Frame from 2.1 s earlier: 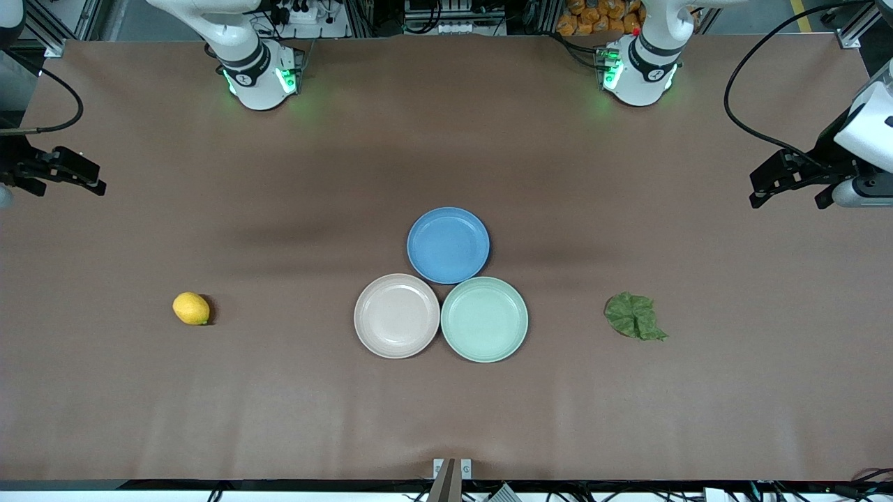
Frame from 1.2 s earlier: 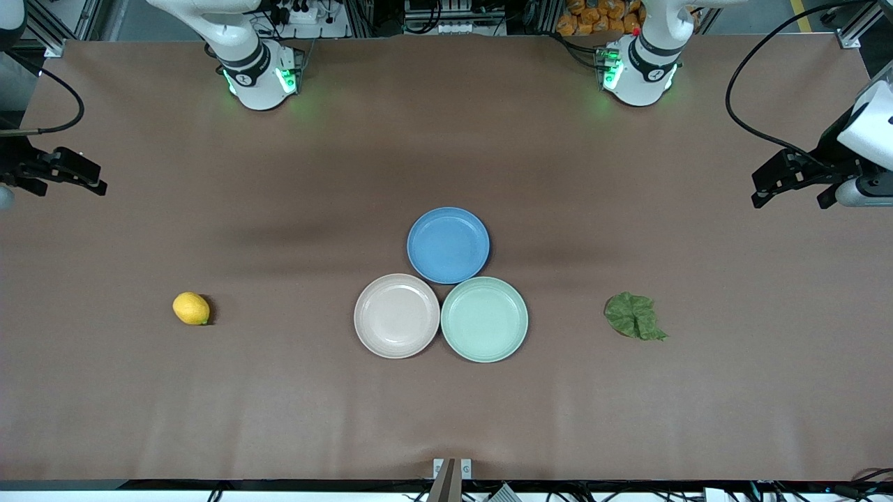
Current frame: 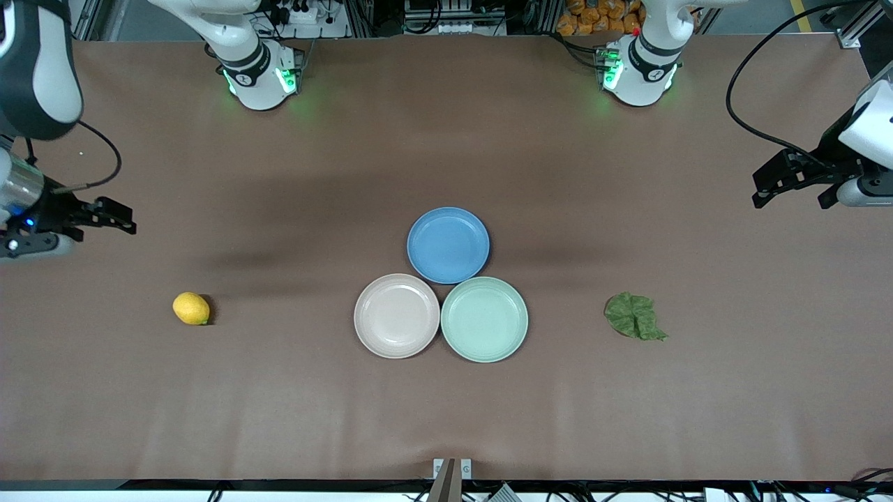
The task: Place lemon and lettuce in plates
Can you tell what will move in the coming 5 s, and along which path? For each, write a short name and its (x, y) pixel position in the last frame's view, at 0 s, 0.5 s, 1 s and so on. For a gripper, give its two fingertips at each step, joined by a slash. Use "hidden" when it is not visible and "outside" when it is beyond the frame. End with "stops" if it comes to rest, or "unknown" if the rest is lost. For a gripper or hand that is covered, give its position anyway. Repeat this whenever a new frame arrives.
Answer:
robot's left gripper: (757, 204)/(817, 204) (758, 205)/(818, 204) (754, 208)/(813, 208) (744, 218)/(801, 218) (732, 226)/(788, 226) (720, 235)/(773, 235) (704, 244)/(754, 245) (703, 247)/(752, 247) (705, 249)/(755, 249) (701, 253)/(750, 253) (694, 255)/(741, 258)
robot's right gripper: (84, 237)/(133, 230) (100, 260)/(145, 247) (115, 275)/(158, 259) (124, 287)/(164, 270) (134, 299)/(173, 282) (143, 307)/(181, 290) (154, 314)/(191, 299) (162, 318)/(199, 302) (168, 317)/(202, 302) (180, 317)/(206, 305) (181, 313)/(207, 301)

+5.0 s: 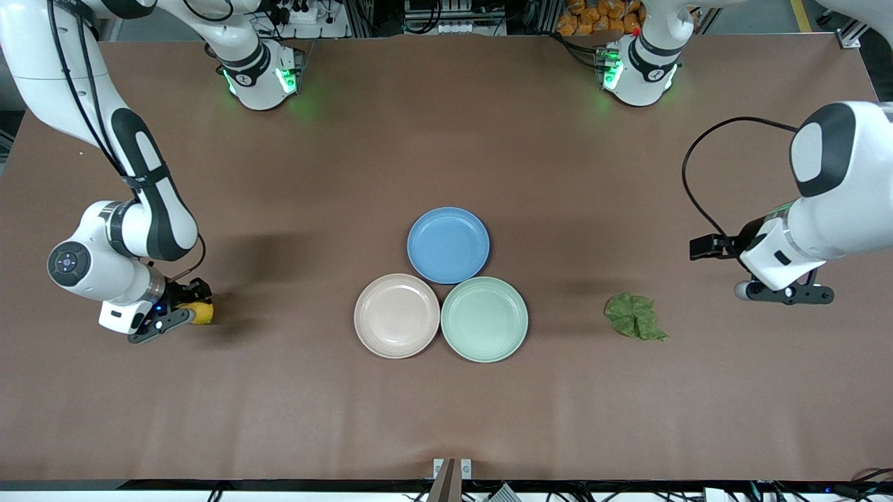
yellow lemon: (195, 310) (193, 313) (182, 302) (195, 295) (232, 292) (275, 290) (306, 290) (333, 299) (360, 311) (376, 314) (384, 313)
robot's left gripper: (692, 256)/(739, 259) (688, 260)/(734, 259) (693, 266)/(738, 266) (676, 269)/(720, 270) (666, 283)/(711, 282) (657, 292)/(700, 289) (653, 303)/(694, 298) (644, 311)/(684, 304) (639, 314)/(678, 307) (625, 320)/(663, 313) (615, 319)/(651, 312)
robot's right gripper: (181, 313)/(207, 301) (180, 315)/(206, 303) (160, 305)/(188, 290) (175, 298)/(203, 283) (216, 293)/(245, 281) (260, 287)/(291, 281) (293, 282)/(323, 281) (318, 289)/(347, 291) (348, 303)/(374, 309) (366, 308)/(389, 318) (377, 304)/(396, 318)

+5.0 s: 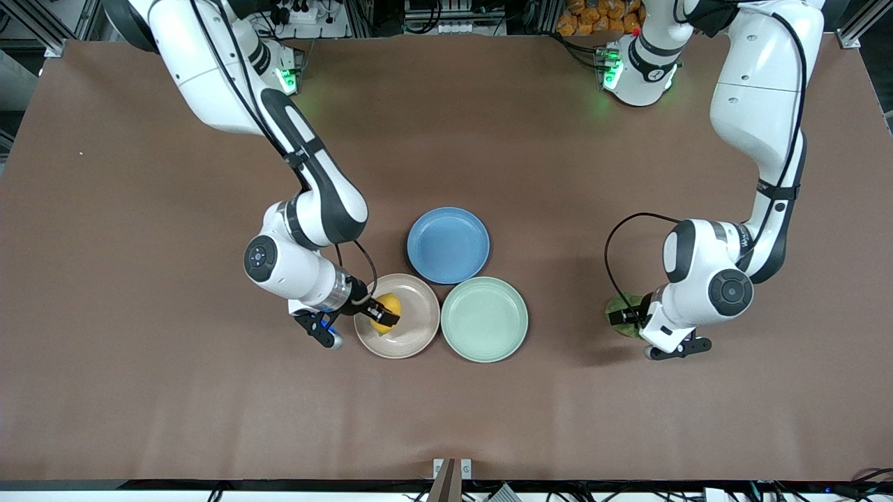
green lettuce leaf: (635, 317) (635, 317) (635, 318) (638, 321) (637, 323) (634, 327) (634, 327) (637, 327) (636, 327) (617, 326) (579, 326)
robot's left gripper: (615, 320)/(650, 313) (613, 321)/(648, 314) (618, 323)/(646, 317) (633, 323)/(637, 322) (632, 327)/(634, 326) (629, 329)/(631, 329) (627, 327)/(629, 327) (629, 326)/(630, 326) (629, 326)/(630, 326) (616, 327)/(617, 327) (568, 322)/(570, 322)
robot's right gripper: (377, 305)/(396, 319) (379, 305)/(398, 320) (367, 305)/(395, 321) (328, 302)/(361, 312) (275, 298)/(311, 302) (246, 291)/(285, 292) (240, 289)/(278, 291) (227, 288)/(264, 291) (227, 288)/(263, 291) (218, 284)/(255, 285) (214, 256)/(252, 257)

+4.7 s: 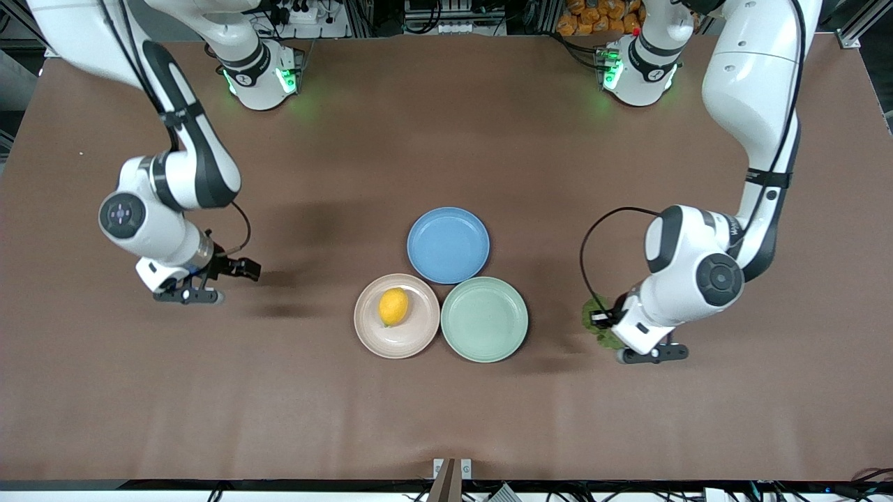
green lettuce leaf: (607, 325) (564, 327) (521, 329) (492, 332) (479, 333) stops
robot's left gripper: (600, 325)/(602, 324) (560, 322)/(562, 323) (513, 324)/(514, 324) (484, 325)/(486, 325) (475, 326)/(492, 329) (479, 331)/(505, 336) (511, 330)/(537, 335) (610, 337)/(640, 343) (688, 330)/(720, 332) (759, 305)/(792, 304) (771, 289)/(816, 286)
robot's right gripper: (217, 276)/(254, 277) (212, 251)/(251, 251) (205, 244)/(245, 244) (205, 239)/(246, 238) (188, 230)/(232, 229) (157, 216)/(205, 216) (111, 208)/(166, 204) (88, 200)/(145, 196) (88, 187)/(146, 180) (64, 183)/(121, 180) (56, 176)/(114, 173)

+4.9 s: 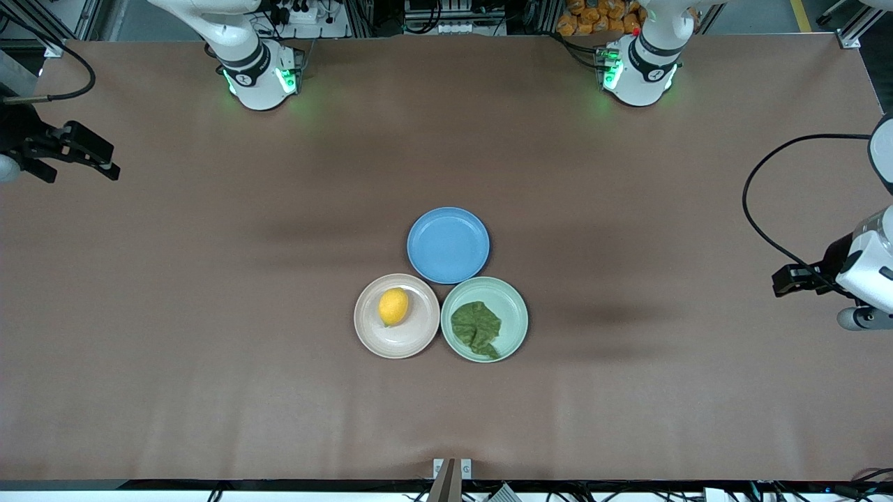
robot's left gripper: (778, 292)/(815, 290) (760, 278)/(813, 275) (752, 267)/(810, 265) (761, 253)/(821, 251) (762, 233)/(820, 231) (782, 228)/(839, 220) (774, 228)/(828, 218) (743, 228)/(795, 216) (726, 220)/(785, 221) (730, 220)/(789, 221) (757, 222)/(816, 220)

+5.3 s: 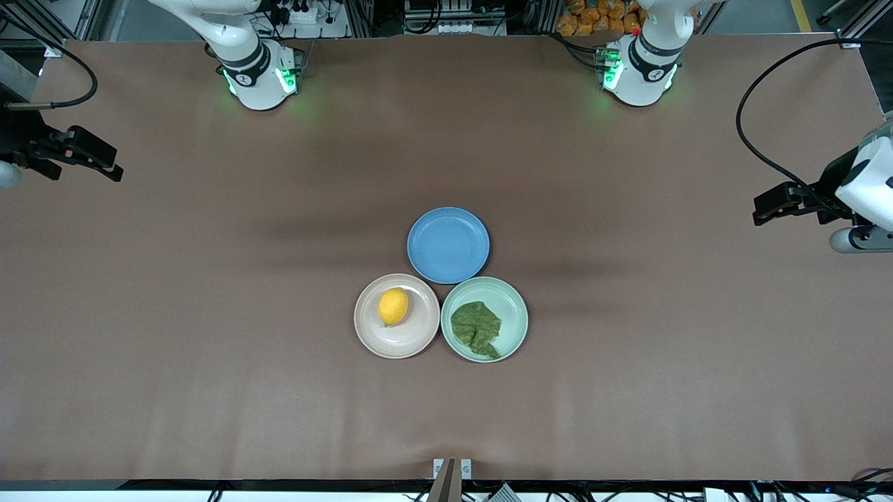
robot's left gripper: (757, 220)/(816, 219) (735, 215)/(791, 214) (768, 206)/(827, 201) (769, 207)/(827, 201) (779, 208)/(838, 202) (761, 213)/(818, 209) (762, 223)/(819, 219) (779, 223)/(838, 219) (780, 222)/(839, 218) (773, 207)/(831, 203) (764, 204)/(824, 205)
robot's right gripper: (62, 175)/(119, 176) (59, 175)/(116, 176) (58, 175)/(115, 176) (58, 175)/(115, 176) (58, 174)/(115, 175) (58, 174)/(115, 175) (58, 173)/(115, 174) (56, 173)/(113, 175) (55, 173)/(112, 175) (57, 185)/(112, 188) (53, 189)/(108, 193)

